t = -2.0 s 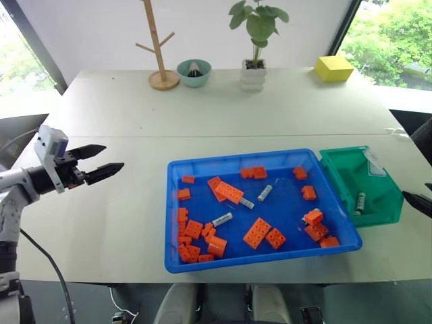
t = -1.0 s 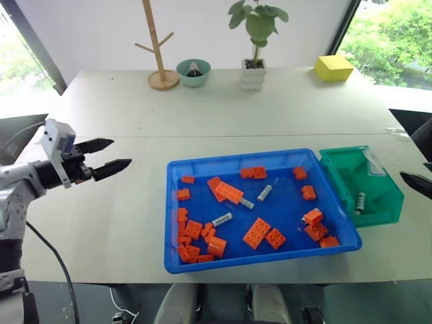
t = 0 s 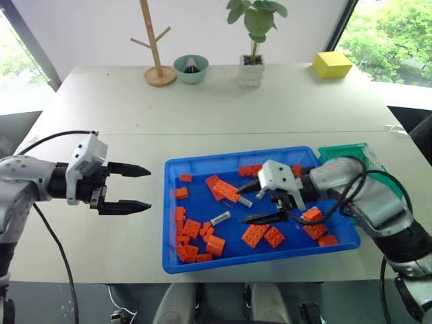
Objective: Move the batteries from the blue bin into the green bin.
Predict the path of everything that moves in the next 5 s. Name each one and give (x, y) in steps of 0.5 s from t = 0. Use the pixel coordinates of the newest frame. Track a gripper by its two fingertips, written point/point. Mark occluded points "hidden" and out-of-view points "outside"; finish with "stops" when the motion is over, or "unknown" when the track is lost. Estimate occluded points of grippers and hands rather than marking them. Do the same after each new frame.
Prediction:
grey battery: (220, 219) (221, 221) (222, 225) (219, 195) (352, 155) (349, 192) hidden (345, 190) (345, 190) hidden (345, 190)
long orange brick: (227, 191) (226, 191) (225, 190) (225, 190) (227, 190) (227, 190) (226, 190) (224, 190) (220, 188) (223, 223) (224, 229)
left gripper: (151, 173)/(152, 206) (152, 170)/(154, 203) (152, 167)/(155, 198) (157, 161)/(159, 194) (167, 163)/(169, 196) (171, 158)/(172, 191) (171, 160)/(173, 192) (170, 159)/(171, 192) (169, 157)/(171, 189) stops
right gripper: (236, 192)/(238, 221) (226, 207)/(230, 226) (218, 221)/(221, 228) (216, 189)/(217, 198) (356, 153)/(351, 160) (362, 145)/(338, 167) (265, 168)/(247, 188) (237, 183)/(221, 203) (228, 185)/(221, 196) (231, 215)/(227, 233) (234, 206)/(229, 228)

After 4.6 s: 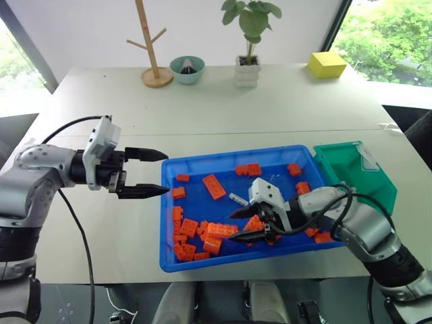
grey battery: (345, 190) (345, 190) (345, 190) (347, 190) (349, 190) (350, 190) (350, 190) (350, 190) (352, 191) (356, 193) (358, 194)
grey battery: (238, 200) (239, 200) (239, 200) (287, 181) (336, 162) hidden hidden hidden hidden hidden hidden
grey battery: hidden hidden hidden hidden hidden (268, 195) (269, 195) (269, 195) (263, 188) (344, 165) (354, 189)
long orange brick: (222, 231) (224, 228) (226, 226) (226, 226) (226, 226) (225, 226) (225, 226) (225, 226) (226, 226) stops
left gripper: (169, 157)/(170, 190) (169, 155)/(171, 187) (170, 153)/(171, 185) (174, 150)/(175, 183) (177, 148)/(178, 181) (180, 147)/(180, 180) (175, 148)/(178, 180) (174, 146)/(178, 179) (178, 140)/(182, 172) (184, 142)/(186, 174) (188, 142)/(190, 173)
right gripper: (229, 217)/(227, 238) (235, 203)/(229, 226) (238, 194)/(234, 209) (283, 172)/(273, 188) (328, 151)/(312, 168) (320, 137)/(313, 161) (276, 173)/(287, 194) (261, 182)/(274, 202) (263, 184)/(266, 191) (347, 163)/(342, 170) (358, 168)/(339, 185)

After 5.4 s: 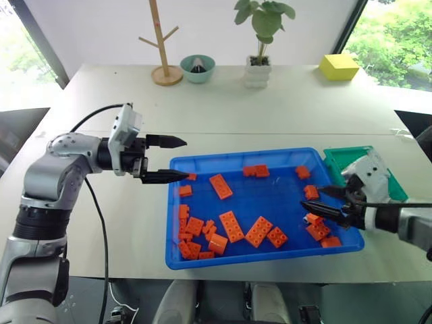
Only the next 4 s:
grey battery: (312, 216) (315, 216) (314, 216) (309, 211) (308, 211) (311, 211) (312, 210) (336, 193) (367, 173)
small orange brick: (315, 217) (303, 217) (297, 217) (292, 214) (292, 214) (294, 213) (295, 213) (290, 211) (283, 211)
right gripper: (317, 189)/(300, 202) (312, 213)/(295, 226) (314, 205)/(300, 223) (306, 167)/(308, 194) (298, 190)/(317, 216) (292, 200)/(313, 218) (307, 207)/(314, 215) (334, 188)/(336, 198) (369, 164)/(365, 177)

